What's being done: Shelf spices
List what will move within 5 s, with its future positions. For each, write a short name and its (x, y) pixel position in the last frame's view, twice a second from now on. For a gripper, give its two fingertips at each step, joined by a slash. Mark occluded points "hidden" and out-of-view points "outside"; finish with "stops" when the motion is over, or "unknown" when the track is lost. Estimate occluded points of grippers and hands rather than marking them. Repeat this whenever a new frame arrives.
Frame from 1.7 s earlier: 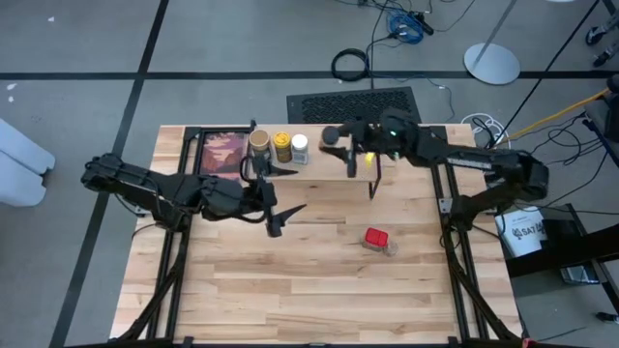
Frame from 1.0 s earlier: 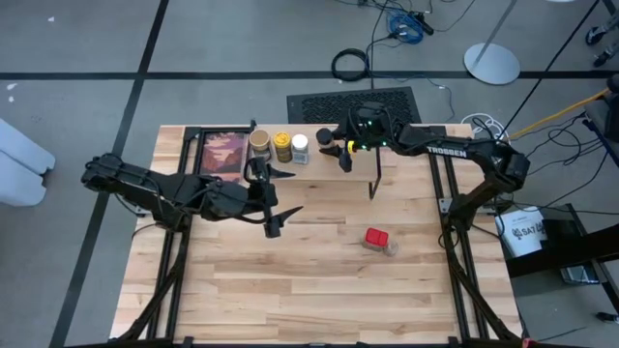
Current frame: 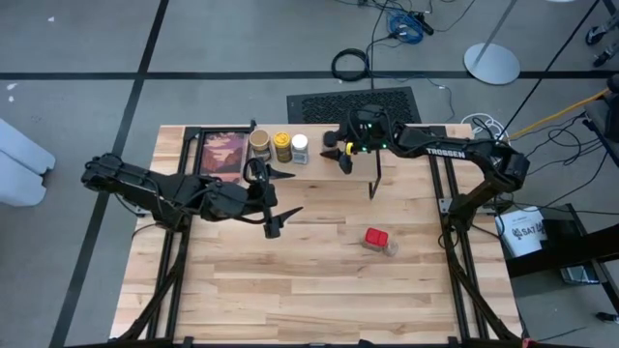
spice container with red lid: (375, 240) (375, 240) (375, 240) (375, 240) (375, 240) (375, 240) hidden hidden hidden hidden (355, 141)
robot's right gripper: (321, 153)/(324, 140) (325, 143)/(328, 127) (361, 175)/(363, 157) (375, 234)/(380, 217) (376, 250)/(381, 228) (374, 250)/(379, 228) (375, 247)/(378, 233) (368, 247)/(371, 234) (360, 218)/(361, 203) (366, 156)/(367, 141) (359, 148)/(360, 134)

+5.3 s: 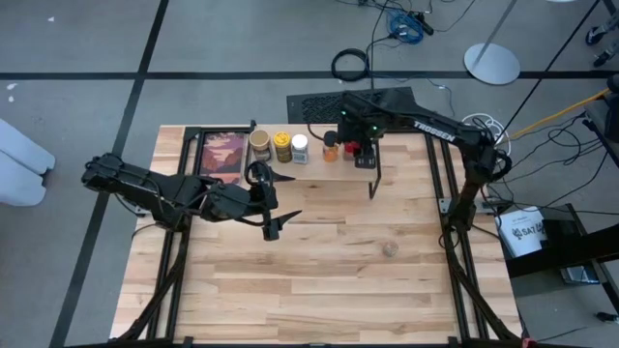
robot's left gripper: (295, 179)/(301, 210) (295, 179)/(301, 210) (295, 179)/(301, 210) (295, 179)/(300, 210) (295, 179)/(300, 210) (295, 181)/(300, 212) (295, 182)/(300, 213) (295, 182)/(301, 213) (303, 196)/(305, 227) stops
robot's right gripper: (357, 155)/(357, 142) (351, 156)/(351, 143) (351, 157)/(351, 141) (351, 154)/(351, 137) (355, 145)/(358, 126) (365, 193)/(368, 172) (398, 229)/(403, 210) (403, 246)/(408, 228) (395, 253)/(397, 234) (394, 255)/(395, 237) (391, 255)/(393, 238)

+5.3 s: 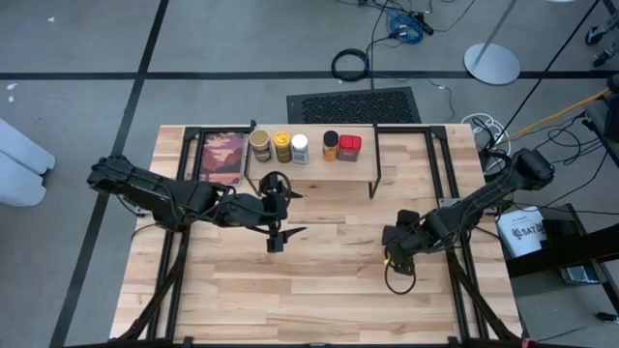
small clear shaker: hidden hidden hidden hidden hidden hidden hidden (383, 251) (377, 236) (374, 202) (372, 168)
robot's right gripper: (392, 256)/(393, 239) (390, 254)/(392, 239) (390, 252)/(391, 240) (388, 252)/(389, 244) (388, 258)/(390, 243) (388, 258)/(390, 242) (388, 257)/(390, 243) (384, 254)/(386, 243) (377, 243)/(379, 233) (366, 202)/(367, 191) (370, 164)/(371, 154)

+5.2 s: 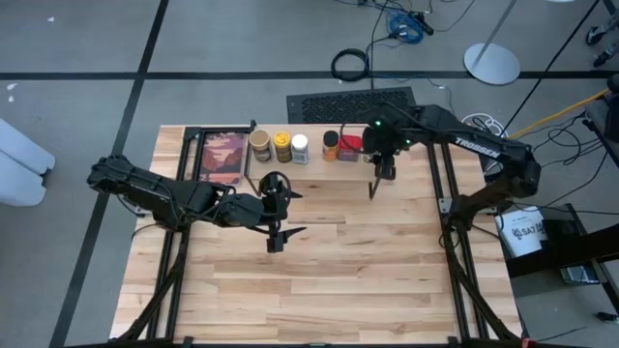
robot's left gripper: (303, 197)/(306, 227) (303, 197)/(306, 227) (303, 197)/(306, 227) (303, 197)/(306, 227) (303, 197)/(306, 227) (301, 203)/(303, 232) (298, 210)/(300, 221) (298, 212)/(298, 212) (287, 215)/(287, 215) (281, 209)/(281, 210) (271, 209)/(271, 209)
robot's right gripper: (370, 161)/(371, 150) (369, 159)/(369, 149) (368, 160)/(368, 146) (369, 156)/(370, 142) (376, 171)/(377, 154) (392, 221)/(390, 207) (395, 234)/(395, 233) (394, 229)/(394, 229) (392, 226)/(392, 226) (386, 226)/(386, 226) (383, 224)/(383, 224)

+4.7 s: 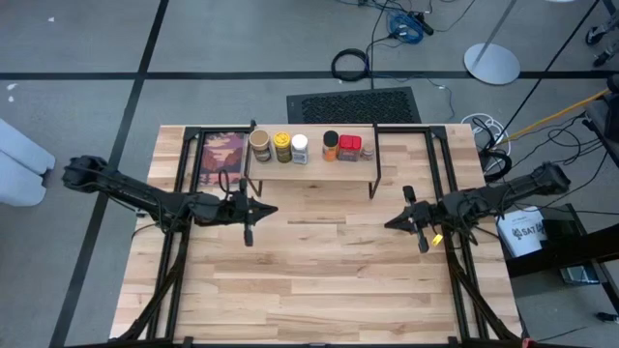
robot's left gripper: (278, 209)/(278, 210) (267, 207)/(267, 208) (263, 210)/(263, 210) (259, 210)/(259, 210) (254, 209)/(254, 209) (249, 207)/(249, 207) stops
robot's right gripper: (384, 225)/(384, 225) (382, 223)/(382, 223) (382, 224)/(382, 224) (382, 224)/(382, 224) (382, 226)/(382, 226) (384, 222)/(384, 222) (385, 213)/(385, 213) stops

